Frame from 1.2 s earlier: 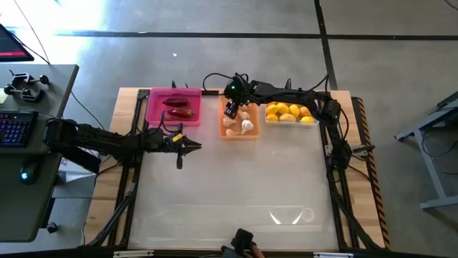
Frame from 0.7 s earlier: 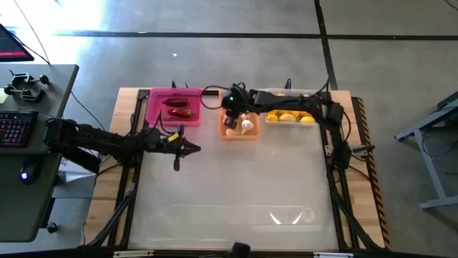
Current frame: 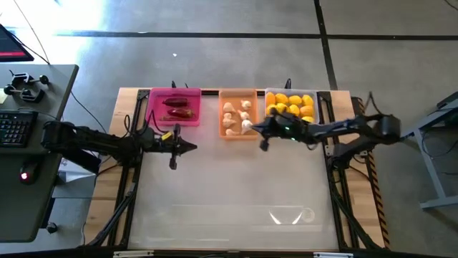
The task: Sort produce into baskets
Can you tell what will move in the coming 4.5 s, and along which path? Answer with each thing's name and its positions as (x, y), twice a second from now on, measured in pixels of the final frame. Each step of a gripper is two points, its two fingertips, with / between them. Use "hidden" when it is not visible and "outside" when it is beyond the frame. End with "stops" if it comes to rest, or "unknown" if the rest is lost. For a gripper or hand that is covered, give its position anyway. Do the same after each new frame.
robot's left gripper: (197, 147)/(197, 147) (196, 144)/(196, 144) (190, 140)/(190, 140) (178, 132)/(178, 132) (181, 136)/(181, 136) stops
robot's right gripper: (249, 126)/(249, 126) (275, 130)/(275, 130) (285, 128)/(285, 128) (291, 126)/(291, 126) stops

